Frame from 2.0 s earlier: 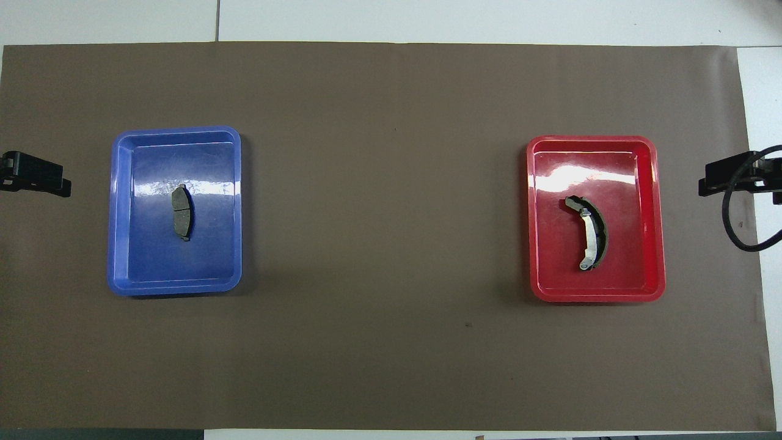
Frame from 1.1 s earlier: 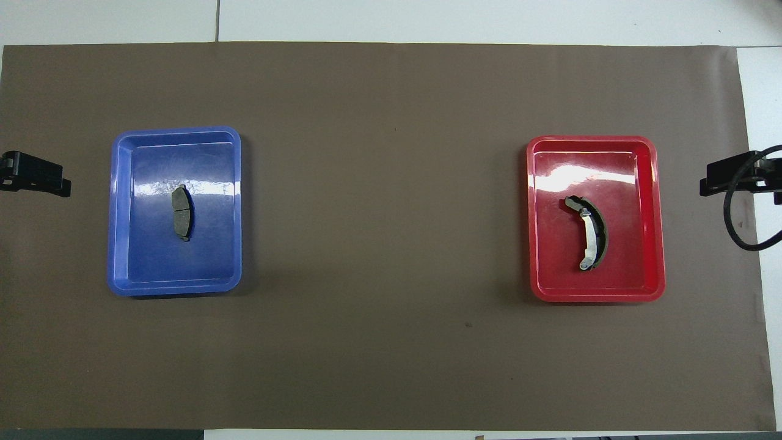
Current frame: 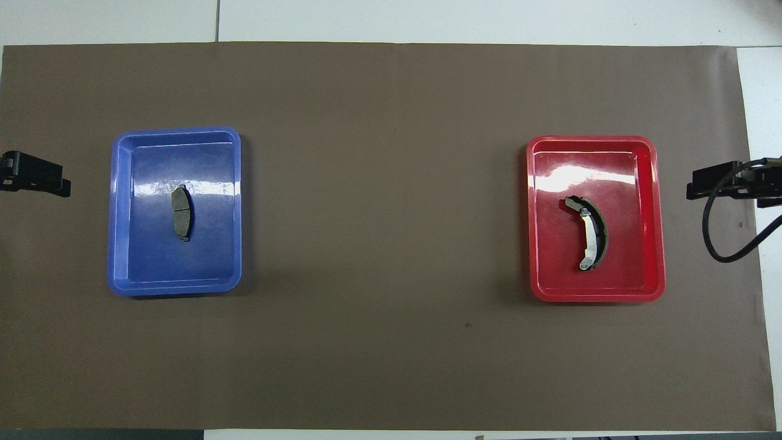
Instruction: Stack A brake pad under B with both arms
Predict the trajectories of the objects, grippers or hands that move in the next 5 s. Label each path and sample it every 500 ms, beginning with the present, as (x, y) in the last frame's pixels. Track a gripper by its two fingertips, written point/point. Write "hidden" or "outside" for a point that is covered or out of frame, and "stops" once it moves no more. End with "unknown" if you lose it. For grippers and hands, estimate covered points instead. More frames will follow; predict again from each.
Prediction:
flat dark gray brake pad: (182, 213) (182, 213) (182, 213) (182, 213) (182, 213) (182, 213) (182, 212) (179, 209) (247, 201) (345, 213) (368, 219)
curved black and silver brake shoe: (589, 232) (589, 232) (589, 232) (589, 232) (589, 232) (589, 232) (589, 232) (595, 223) (609, 210) (614, 202) (583, 202)
robot's left gripper: (60, 187)/outside (60, 187)/outside (61, 192)/outside (80, 186)/(17, 189) (162, 212)/(115, 213) (195, 211)/(153, 212) (196, 215)/(164, 217) (187, 211)/(170, 213) (251, 197)/(233, 198) (359, 215)/(341, 215) (382, 221)/(357, 220)
robot's right gripper: (760, 199)/(693, 191) (759, 199)/(693, 192) (721, 212)/(661, 207) (639, 212)/(592, 217) (630, 223)/(586, 230) (622, 228)/(580, 235) (614, 232)/(579, 239) (608, 226)/(589, 229) (625, 214)/(603, 215) (634, 205)/(610, 206) (612, 207)/(589, 209)

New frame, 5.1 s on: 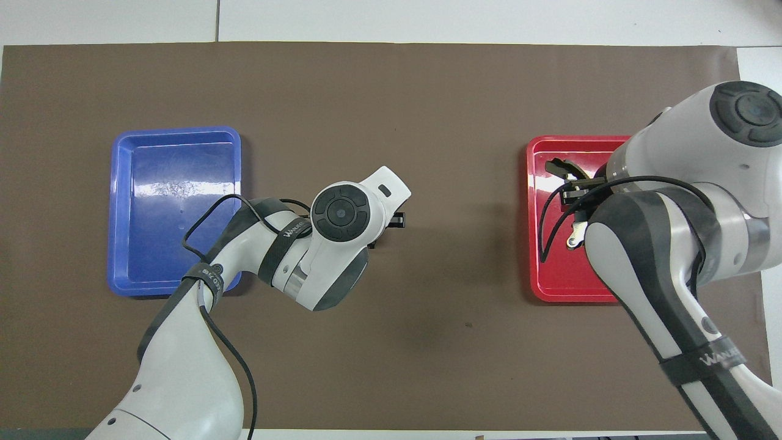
curved black and silver brake shoe: (573, 203) (518, 205) (440, 202) (391, 204) hidden hidden (373, 218) stops
robot's left gripper: (385, 218)/(353, 218) (321, 192)/(273, 195) (181, 177)/(128, 178) (111, 182)/(49, 184) (86, 197)/(25, 199) (75, 193)/(13, 196) (48, 194)/outside (51, 194)/outside (52, 194)/outside stops
robot's right gripper: (593, 207)/(569, 209) (538, 209)/(515, 210) (453, 206)/(432, 206) (403, 208)/(383, 208) (389, 218)/(369, 217) (392, 221)/(373, 220) (392, 220)/(372, 219) (404, 219)/(362, 217) (497, 172)/(448, 164) (634, 172)/(575, 162) (756, 202)/(686, 189)

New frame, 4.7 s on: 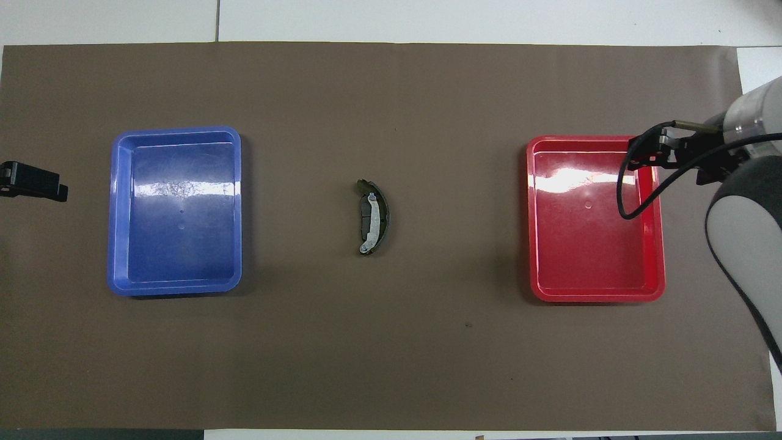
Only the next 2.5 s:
robot's right gripper: (695, 176)/(632, 163) outside/(714, 197) outside/(719, 196) (777, 201)/(703, 195) stops

